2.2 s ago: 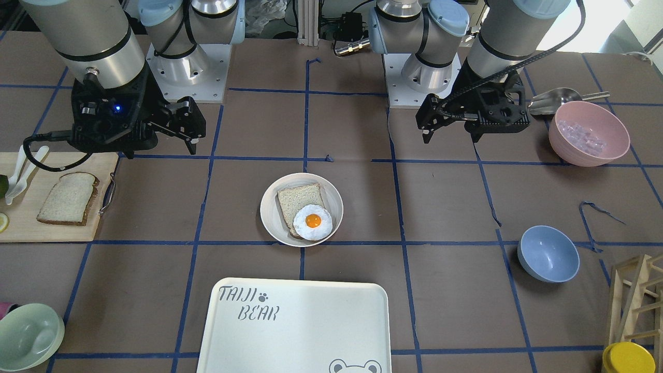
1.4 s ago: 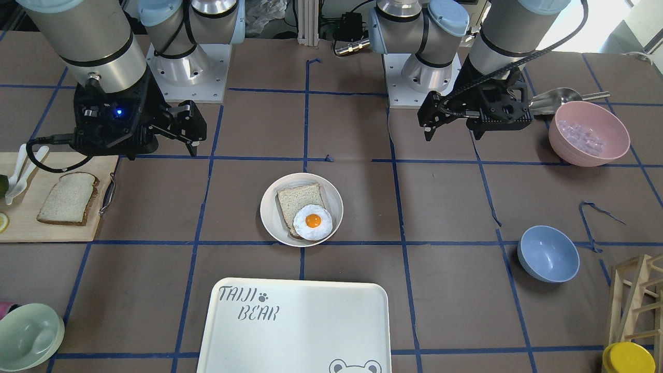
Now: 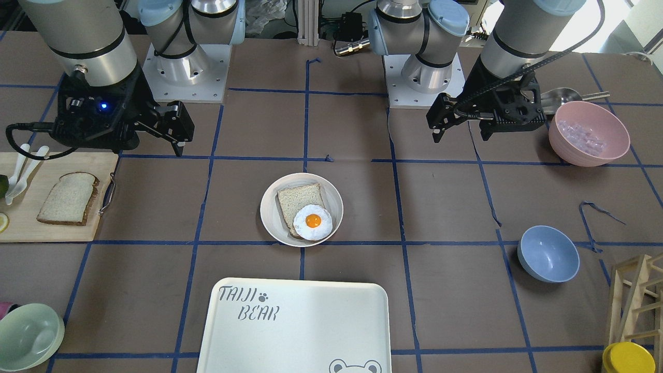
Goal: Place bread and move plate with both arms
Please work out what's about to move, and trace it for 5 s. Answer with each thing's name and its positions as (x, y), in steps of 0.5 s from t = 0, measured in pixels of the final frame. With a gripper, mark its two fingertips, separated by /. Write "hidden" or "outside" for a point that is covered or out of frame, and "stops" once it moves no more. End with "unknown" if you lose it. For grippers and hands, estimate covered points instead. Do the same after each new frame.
plain bread slice with brown crust: (68, 198) (68, 198) (68, 198) (68, 198) (68, 198) (68, 198) (67, 199) (65, 200) (63, 202) (104, 206) (152, 210)
robot's right gripper: (178, 152)/(122, 149) (171, 158)/(116, 155) (117, 182)/(70, 173) (104, 199)/(64, 192) (101, 205)/(65, 200) (93, 203)/(67, 199) (94, 203)/(70, 199) (86, 201)/(81, 200) (82, 199)/(79, 199) (83, 185)/(80, 184) (109, 182)/(106, 182)

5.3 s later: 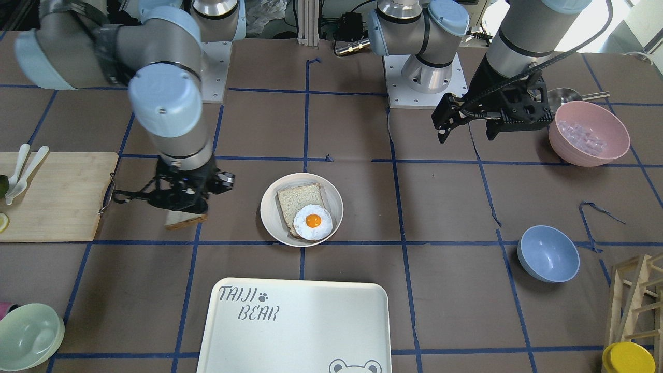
plain bread slice with brown crust: (185, 212) (244, 212) (300, 213) (301, 220) stops
robot's left gripper: (486, 137)/(442, 140) (486, 137)/(442, 140) (486, 137)/(441, 140) (486, 137)/(442, 140) (486, 137)/(442, 140) (486, 138)/(442, 140) (485, 142)/(442, 145) (479, 166)/(438, 172) (430, 203)/(394, 210) (387, 210)/(357, 217) (366, 208)/(337, 213)
robot's right gripper: (201, 193)/(199, 193) (311, 194)/(309, 194) (315, 195)/(312, 195) (315, 201)/(313, 202) (316, 200)/(310, 201) (335, 200)/(302, 204) (297, 188)/(253, 193) (256, 146)/(205, 150) (217, 149)/(162, 152) (169, 141)/(109, 142) (158, 144)/(98, 144)

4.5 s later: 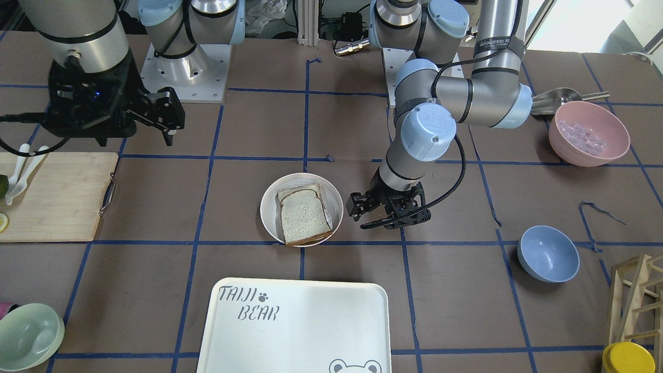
plain bread slice with brown crust: (305, 217) (305, 217) (306, 216) (307, 217) (303, 228) (303, 240) (304, 256) (295, 303) (287, 344) stops
round white plate: (301, 209) (301, 209) (303, 209) (304, 210) (302, 220) (303, 230) (304, 245) (299, 291) (295, 332) (289, 333) (283, 334)
pale bread slice: (300, 206) (300, 206) (303, 206) (304, 208) (302, 217) (302, 227) (303, 241) (298, 287) (292, 326) (286, 327) (280, 328)
fried egg: hidden hidden hidden hidden (314, 234) (315, 243) (316, 259) (311, 308) (305, 350) (303, 349) (301, 347)
robot's left gripper: (387, 210)/(357, 217) (366, 208)/(337, 213) (360, 201)/(334, 205) (345, 205)/(340, 206) (343, 212)/(340, 213) (342, 218)/(340, 218) (350, 238)/(348, 238) (352, 297)/(350, 297) (343, 330)/(341, 330) (343, 330)/(329, 329) (393, 309)/(352, 309)
robot's right gripper: (170, 141)/(110, 142) (158, 144)/(97, 144) (166, 152)/(106, 154) (168, 155)/(109, 157) (170, 154)/(111, 156) stops

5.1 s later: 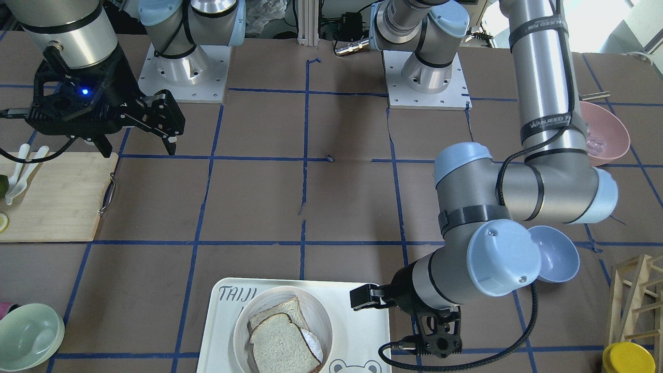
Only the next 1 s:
robot's left gripper: (399, 304)/(357, 304) (445, 243)/(397, 244) (477, 174)/(428, 177)

